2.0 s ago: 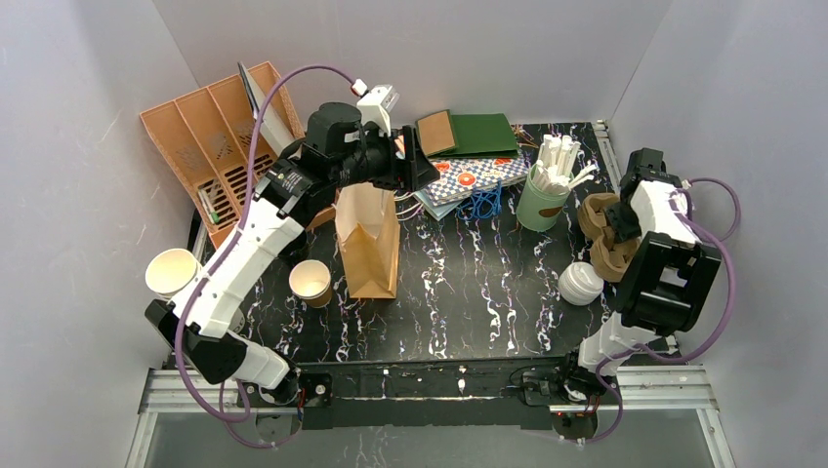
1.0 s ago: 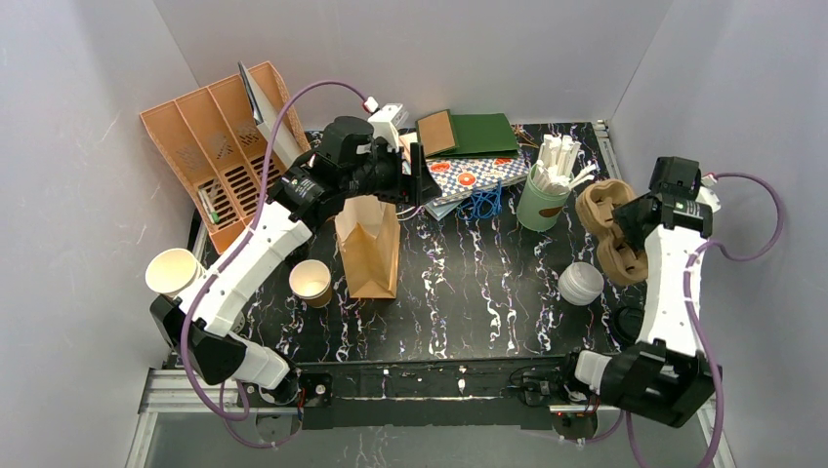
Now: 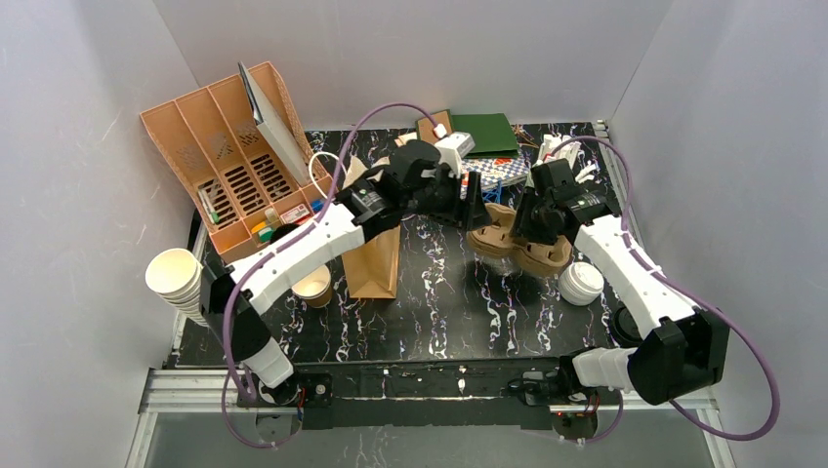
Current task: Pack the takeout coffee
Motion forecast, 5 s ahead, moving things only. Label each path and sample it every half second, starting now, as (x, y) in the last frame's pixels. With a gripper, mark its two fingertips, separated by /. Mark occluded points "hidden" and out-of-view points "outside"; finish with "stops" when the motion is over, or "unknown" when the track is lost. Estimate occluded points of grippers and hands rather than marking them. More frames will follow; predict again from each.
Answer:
brown pulp cup carrier: (517, 239) (513, 241) (510, 242) (510, 242) (510, 242) (510, 242) (510, 242) (510, 238) (526, 213) (517, 230) (498, 264)
robot's left gripper: (471, 215)/(492, 221) (459, 252)/(469, 254) (454, 239)/(459, 239) (441, 231)/(446, 231) (442, 231)/(446, 231) (442, 230)/(447, 231) (441, 231)/(447, 231) (450, 234)/(459, 235) (456, 240)/(468, 241) (449, 224)/(463, 226) (445, 185)/(461, 187)
robot's right gripper: (513, 233)/(529, 238) (504, 237)/(528, 239) (473, 233)/(486, 228) (463, 236)/(477, 230) (465, 242)/(471, 239) (465, 241)/(470, 239) (465, 241)/(467, 240) (476, 224)/(477, 223) (487, 211)/(488, 210) (487, 242)/(489, 242) (455, 282)/(474, 277)

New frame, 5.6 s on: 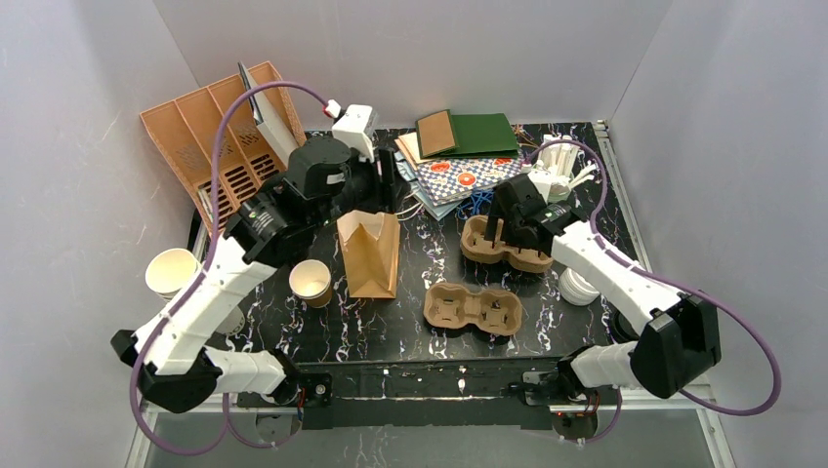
stack of brown pulp cup carriers: (510, 244) (510, 244) (519, 234) (550, 231) (565, 225) (575, 216) stops
green cup of white straws: (547, 186) (547, 186) (547, 186) (545, 183) (549, 174) (553, 163) stops
robot's left gripper: (387, 181)/(409, 185) (354, 188)/(379, 193) (349, 190)/(374, 195) (350, 193)/(375, 198) (353, 193)/(378, 198) (353, 194)/(377, 199) (334, 182)/(362, 187) (319, 194)/(349, 199) (319, 199)/(348, 202) (324, 201)/(355, 204) (323, 204)/(354, 208)
robot's right gripper: (495, 234)/(531, 241) (500, 236)/(525, 243) (510, 229)/(527, 234) (546, 229)/(564, 232) (571, 216)/(589, 219) (564, 201)/(596, 207) (553, 200)/(589, 211) (459, 272)/(495, 278) (460, 309)/(490, 317) (460, 302)/(485, 307) (461, 300)/(484, 302)

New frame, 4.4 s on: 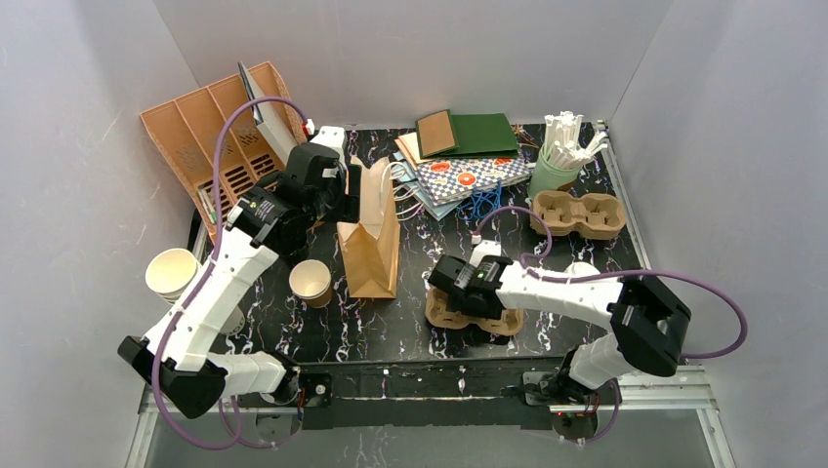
brown pulp cup carrier: (474, 309) (472, 308) (469, 292) (453, 217) (429, 154) (415, 177) (410, 200) (408, 208) (408, 212) (412, 230) (412, 240)
brown paper bag: (369, 234) (369, 234) (369, 234) (369, 234) (374, 234) (397, 245) (402, 248) (403, 246) (407, 244) stops
robot's left gripper: (324, 201)/(355, 204) (323, 204)/(354, 208) (325, 207)/(354, 210) (330, 207)/(354, 210) (351, 211)/(353, 211) (368, 216)/(370, 216) (375, 219)/(377, 219) (373, 216)/(375, 217) (379, 217)/(381, 218) (384, 216)/(386, 216) (385, 214)/(387, 214)
robot's right gripper: (460, 305)/(486, 310) (460, 298)/(483, 300) (461, 290)/(475, 290) (443, 205)/(456, 201) (412, 139)/(422, 132) (400, 152)/(404, 147) (392, 194)/(392, 194) (395, 196)/(398, 197) (402, 189)/(407, 188) (414, 211)/(421, 207) (410, 232)/(418, 225)

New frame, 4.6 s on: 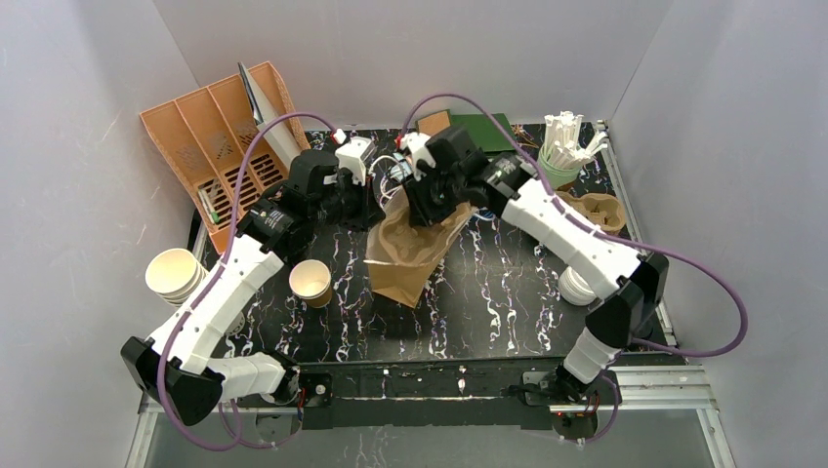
brown pulp cup carrier: (413, 235) (412, 242) (412, 249) (411, 255) (411, 258) (411, 261) (410, 263) stops
robot's left gripper: (384, 215)/(386, 216) (386, 214)/(388, 214) (383, 211)/(385, 211) (369, 206)/(372, 207) (366, 205)/(369, 206) (363, 207)/(366, 208) (363, 207)/(366, 208) (364, 207)/(366, 207) (361, 206)/(363, 207) (345, 197)/(370, 203) (375, 237)/(386, 250)
robot's right gripper: (411, 221)/(419, 216) (412, 231)/(421, 224) (417, 245)/(425, 238) (413, 249)/(420, 242) (411, 261)/(418, 255) (412, 266)/(418, 260) (411, 269)/(417, 263) (411, 270)/(417, 264) (409, 279)/(416, 271) (414, 275)/(422, 268) (415, 275)/(423, 268)

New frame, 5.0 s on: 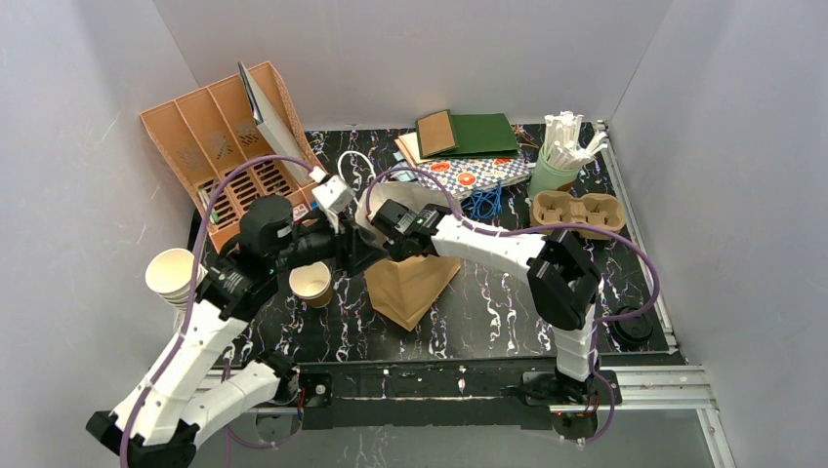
robot's left gripper: (377, 237)/(388, 251) (394, 237)/(400, 249) (407, 251)/(414, 266) (418, 271)/(419, 273) (424, 279)/(424, 281) (404, 249)/(415, 270) (361, 219)/(394, 234) (334, 202)/(360, 204) (348, 200)/(372, 201) (348, 199)/(383, 199) (324, 188)/(360, 185)

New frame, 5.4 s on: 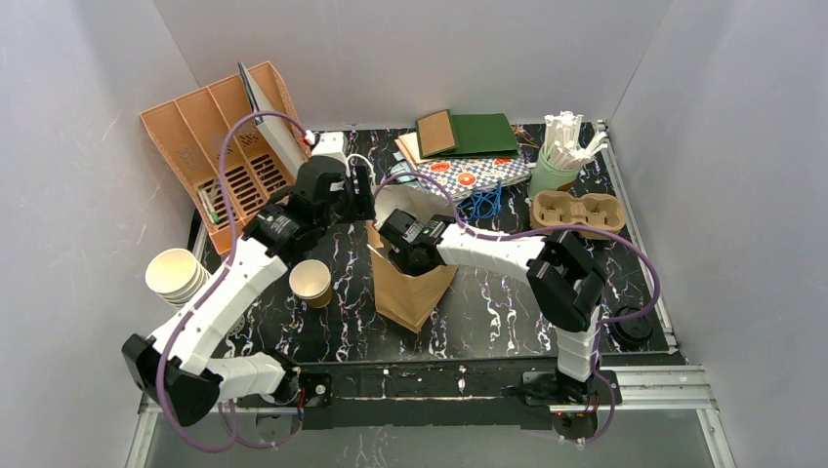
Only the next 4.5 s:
brown pulp cup carrier: (413, 270) (413, 270) (413, 270) (413, 270) (410, 269) (409, 269) (408, 269) (402, 268) (402, 266) (411, 250)
brown paper bag: (413, 257) (410, 257) (409, 257) (409, 259) (405, 246) (401, 253) (401, 252) (394, 253) (395, 252) (407, 245)
robot's left gripper: (342, 200)/(372, 198) (357, 202)/(360, 202) (365, 206)/(367, 207) (363, 211)/(365, 211) (365, 203)/(367, 203) (365, 212)/(367, 212) (367, 214)/(369, 214) (366, 214)/(368, 214) (367, 215)/(369, 215) (376, 220)/(378, 221)
robot's right gripper: (419, 281)/(426, 275) (419, 282)/(426, 276) (418, 284)/(424, 278) (415, 289)/(424, 279) (403, 276)/(429, 252) (400, 246)/(431, 223) (446, 187)/(479, 182) (445, 202)/(472, 200) (438, 204)/(462, 203) (451, 193)/(451, 193)

